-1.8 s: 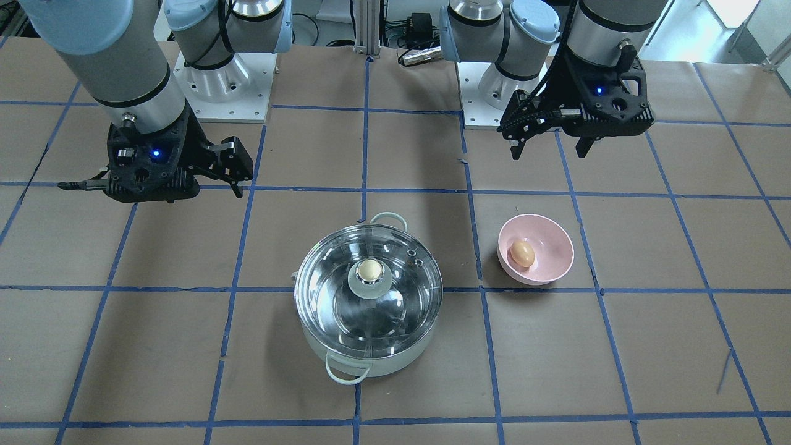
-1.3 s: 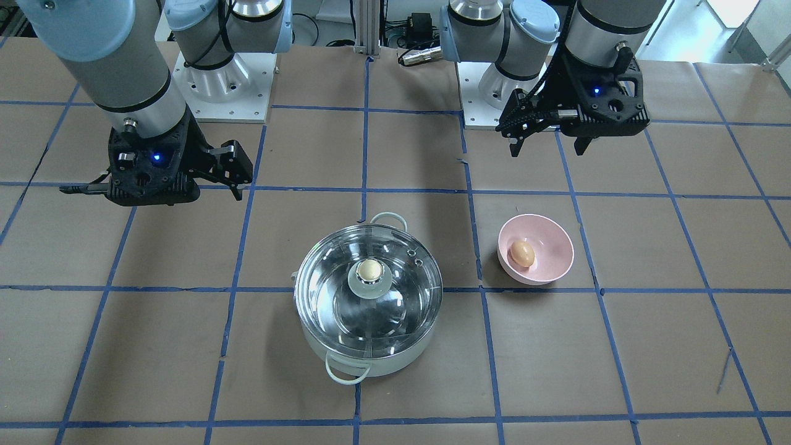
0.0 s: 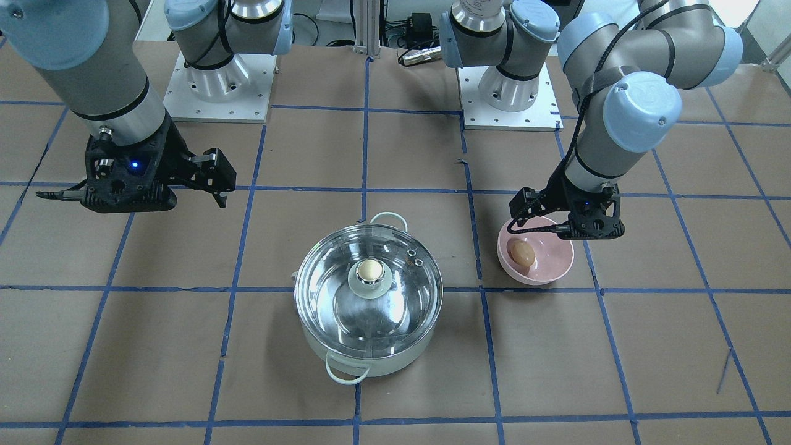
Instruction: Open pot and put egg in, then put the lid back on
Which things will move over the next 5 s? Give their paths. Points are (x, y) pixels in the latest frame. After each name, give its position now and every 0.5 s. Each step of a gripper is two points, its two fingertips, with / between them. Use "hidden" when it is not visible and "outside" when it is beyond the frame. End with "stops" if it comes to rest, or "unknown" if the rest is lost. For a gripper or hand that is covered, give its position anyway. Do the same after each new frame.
robot's left gripper: (567, 222)/(520, 222) (573, 225)/(528, 223) (570, 235)/(527, 239) (558, 245)/(518, 250) (555, 245)/(517, 254) (549, 245)/(513, 254) (548, 249)/(512, 260) (547, 250)/(512, 262) (546, 249)/(512, 262) (545, 254)/(511, 266) (542, 256)/(512, 267)
robot's right gripper: (222, 204)/(159, 206) (218, 206)/(155, 208) (216, 211)/(152, 213) (216, 214)/(151, 218) stops

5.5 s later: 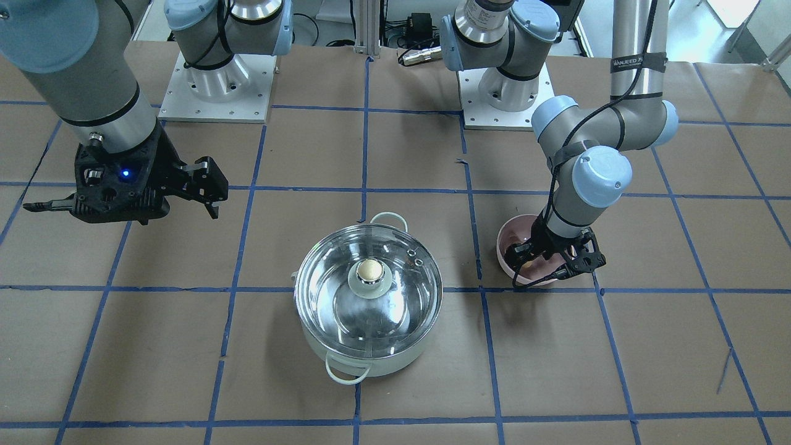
robot's left gripper: (542, 257)/(512, 267) (538, 259)/(516, 267) (535, 261)/(519, 267) (535, 261)/(519, 267) (535, 261)/(519, 267) (537, 260)/(521, 266) (542, 251)/(526, 257) (549, 246)/(532, 252) (551, 245)/(533, 252) (537, 246)/(518, 253) (529, 246)/(511, 253)

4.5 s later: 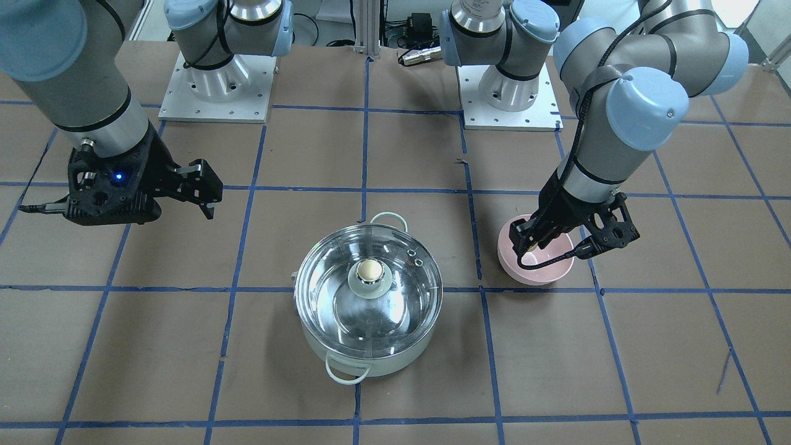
glass pot lid with knob: (368, 288) (368, 288) (368, 288) (368, 288) (368, 288) (369, 288) (369, 288) (328, 270) (251, 236) (223, 226) (203, 219)
robot's left gripper: (537, 246)/(518, 253) (529, 246)/(511, 253) (528, 246)/(509, 254) (529, 246)/(510, 253) (529, 246)/(510, 254) (529, 246)/(511, 254) (530, 246)/(511, 254) (531, 246)/(512, 253) (518, 245)/(498, 251) (457, 261)/(433, 263) (423, 288)/(399, 289)
robot's right gripper: (209, 215)/(146, 219) (210, 216)/(147, 220) (259, 234)/(195, 236) (357, 261)/(295, 263) (385, 281)/(331, 284) (396, 279)/(347, 282) (393, 277)/(358, 280) (366, 267)/(335, 268) (274, 224)/(239, 224) (209, 199)/(175, 197) (193, 201)/(159, 200)

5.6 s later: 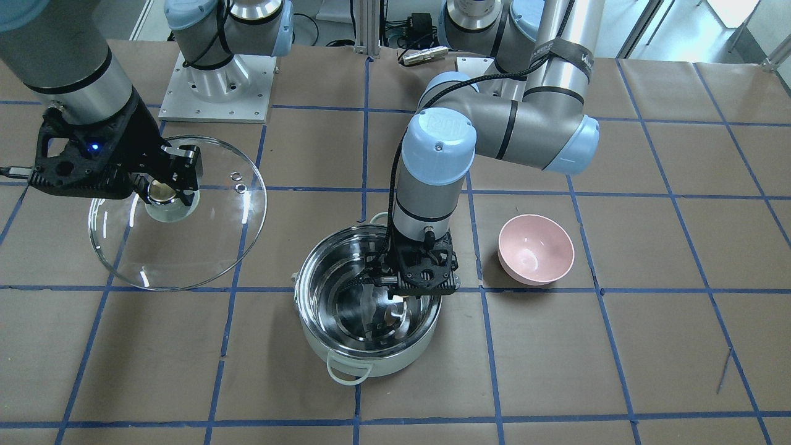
glass pot lid with knob: (178, 211) (178, 211) (179, 210) (191, 213) (255, 231) (319, 249) (346, 260) (354, 269) (362, 278) stops
robot's left gripper: (415, 295)/(391, 295) (448, 268)/(398, 268) (506, 170)/(447, 171) (585, 122)/(525, 126) (588, 153)/(530, 156) (575, 158)/(517, 159) (581, 156)/(522, 157) (601, 156)/(543, 159) stops
robot's right gripper: (189, 201)/(155, 199) (187, 201)/(152, 200) (189, 198)/(154, 198) (198, 199)/(163, 197) (268, 209)/(233, 207) (331, 221)/(296, 221) (376, 248)/(344, 249) (381, 266)/(350, 265) (378, 274)/(348, 272) (383, 272)/(353, 270) (385, 272)/(355, 270)

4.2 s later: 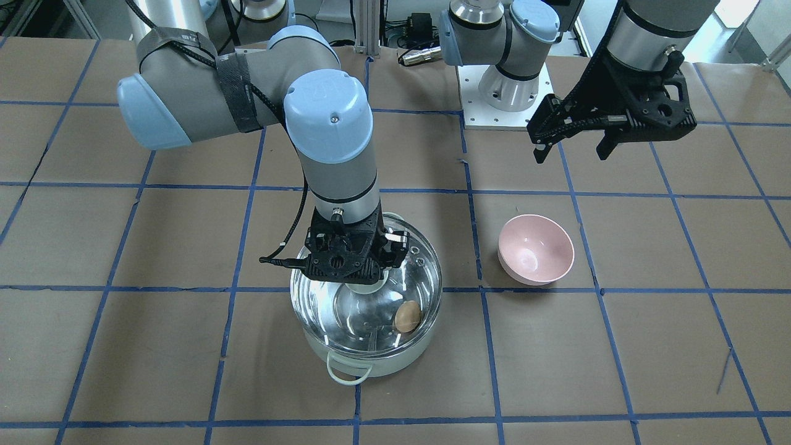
robot's right gripper: (379, 274)/(350, 272) (385, 271)/(355, 269) (384, 273)/(355, 271) (381, 275)/(351, 273) (381, 274)/(351, 273) (384, 274)/(345, 272) (383, 279)/(327, 277) (329, 269)/(265, 266) (246, 232)/(177, 228) (244, 210)/(176, 207) (241, 185)/(177, 185)

